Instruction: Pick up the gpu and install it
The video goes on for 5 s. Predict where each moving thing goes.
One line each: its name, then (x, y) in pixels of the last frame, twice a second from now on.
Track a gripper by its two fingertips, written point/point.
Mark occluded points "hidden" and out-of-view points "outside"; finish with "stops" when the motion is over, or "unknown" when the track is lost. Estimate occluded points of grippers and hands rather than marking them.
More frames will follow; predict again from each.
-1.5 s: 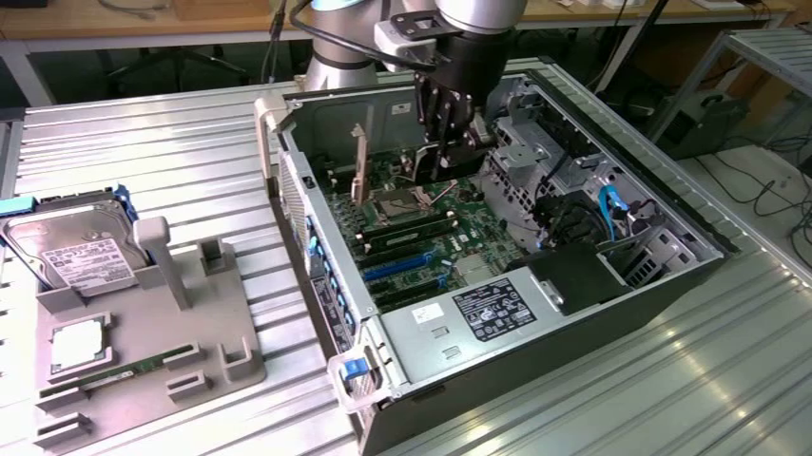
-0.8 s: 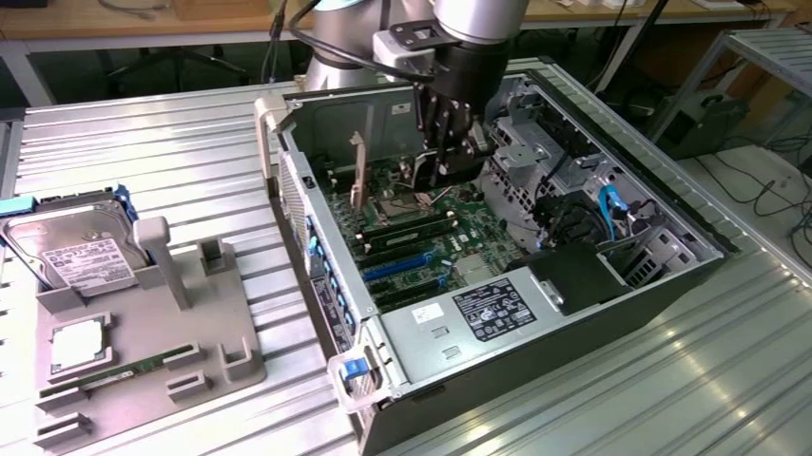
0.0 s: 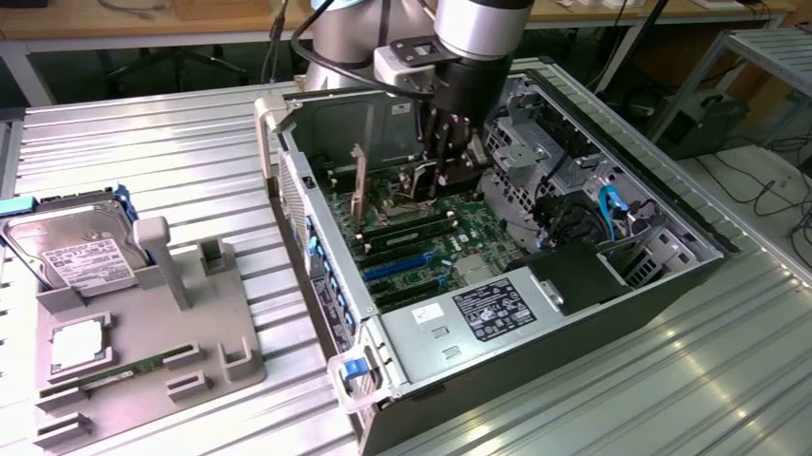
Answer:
graphics card with metal bracket: (422, 185) (422, 191) (421, 198) (420, 204) (420, 206) (419, 207) (419, 209) (416, 213) (414, 217) (412, 222) (412, 226)
gripper: (431, 181)/(438, 191) (429, 187)/(436, 197) (426, 192)/(433, 203) (427, 200)/(434, 210) (428, 204)/(434, 215) (428, 205)/(434, 215) (427, 205)/(433, 216) (424, 209)/(430, 220) (423, 216)/(430, 227) (421, 221)/(427, 231) (421, 226)/(427, 237)

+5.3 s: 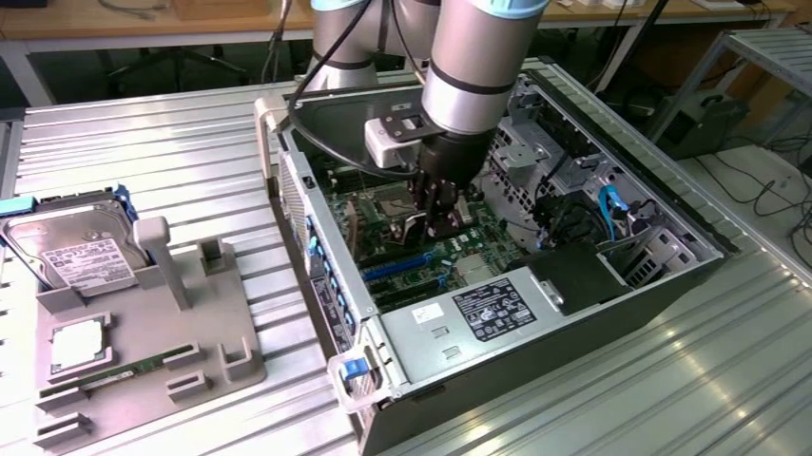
graphics card with metal bracket: (411, 229) (409, 233) (405, 242) (403, 250) stops
gripper: (422, 229)/(428, 239) (420, 231)/(426, 241) (413, 242)/(419, 253) (406, 248)/(412, 259) (402, 255)/(408, 265) (402, 254)/(408, 266) (403, 247)/(411, 263) (406, 236)/(414, 252) (410, 223)/(419, 239) (411, 223)/(419, 237) (415, 230)/(415, 230)

